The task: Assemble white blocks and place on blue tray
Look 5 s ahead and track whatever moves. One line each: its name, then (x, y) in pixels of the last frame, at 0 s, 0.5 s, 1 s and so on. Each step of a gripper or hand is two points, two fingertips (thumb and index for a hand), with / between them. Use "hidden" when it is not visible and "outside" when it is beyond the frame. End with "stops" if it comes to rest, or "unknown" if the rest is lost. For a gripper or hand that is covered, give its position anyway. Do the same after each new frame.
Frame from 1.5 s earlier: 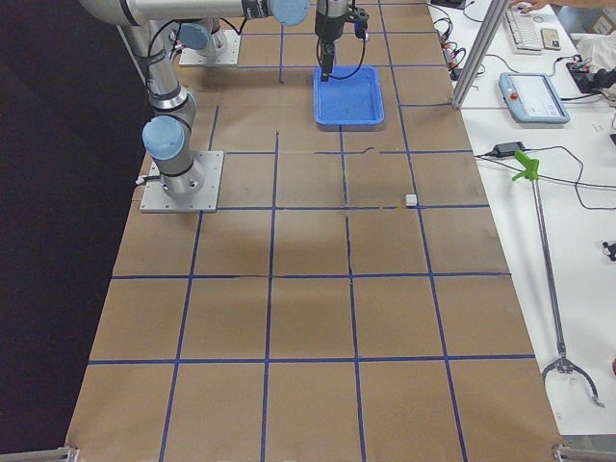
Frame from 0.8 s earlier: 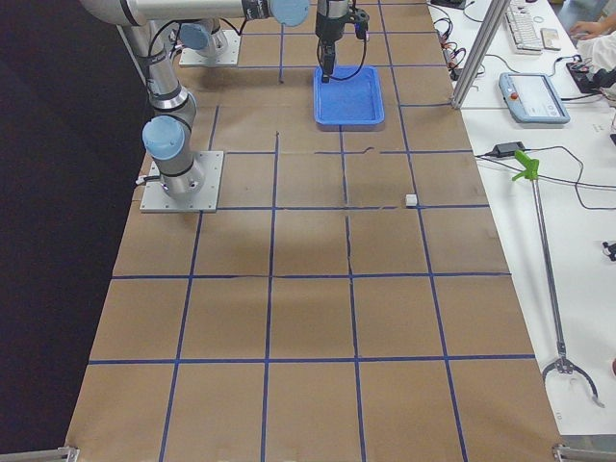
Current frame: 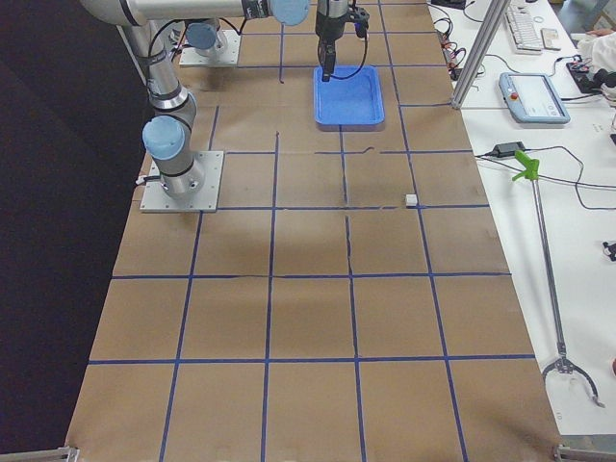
robot's left gripper: outside outside/(358, 2) (368, 17)/(369, 29) (366, 32)/(367, 43) (364, 36)/(365, 43) (365, 34)/(365, 39) (360, 41)/(358, 46) (349, 65)/(345, 69) (344, 81)/(337, 84) (347, 88)/(339, 89) (346, 94)/(338, 95)
robot's right gripper: (323, 62)/(326, 81) (329, 68)/(341, 87) (343, 92)/(368, 104) (383, 129)/(415, 132) (398, 163)/(428, 164) (395, 187)/(422, 187) (396, 200)/(422, 200) (395, 203)/(420, 203) (396, 201)/(419, 200) (400, 200)/(415, 200) (403, 200)/(413, 200)

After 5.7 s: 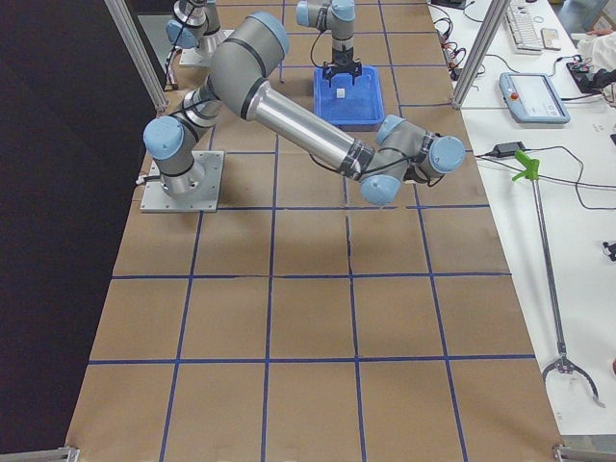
white block: hidden hidden (372, 120) (364, 112) (350, 100) (346, 100) (342, 100) stops
human hand: outside outside (599, 31)/(592, 27) (594, 27)/(586, 24) (586, 22)/(577, 18) (577, 33)/(564, 27) (570, 40)/(555, 34) outside outside outside outside
robot's left gripper: (352, 87)/(331, 88) (346, 46)/(323, 49) (327, 9)/(305, 12) outside outside outside stops
robot's right gripper: (406, 180)/(416, 180) (379, 149)/(389, 149) (368, 124)/(378, 124) (360, 103)/(369, 104) (345, 100)/(354, 101) (339, 102)/(347, 102) stops

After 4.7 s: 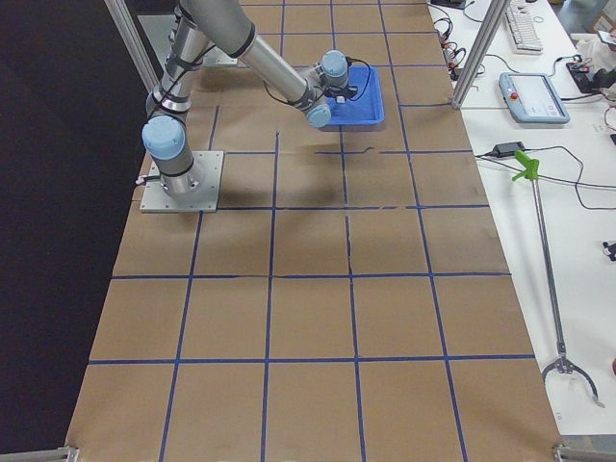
robot's right gripper: (337, 99)/(345, 99) (336, 99)/(344, 99) (335, 98)/(343, 99) (334, 97)/(342, 98) (334, 97)/(342, 98) (334, 97)/(342, 97) (334, 97)/(343, 97) (331, 96)/(347, 96) (333, 93)/(355, 96) (331, 99)/(351, 107) (321, 100)/(338, 114)

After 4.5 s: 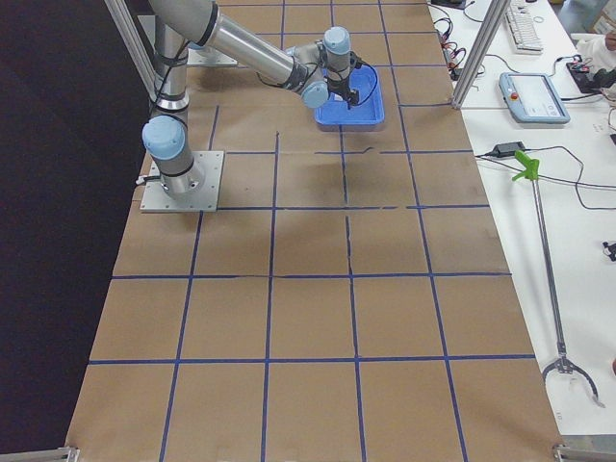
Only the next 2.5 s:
robot's right gripper: (330, 99)/(350, 108) (321, 100)/(337, 115) (322, 96)/(332, 112) (324, 83)/(331, 101) (326, 79)/(331, 98) (324, 76)/(327, 95)

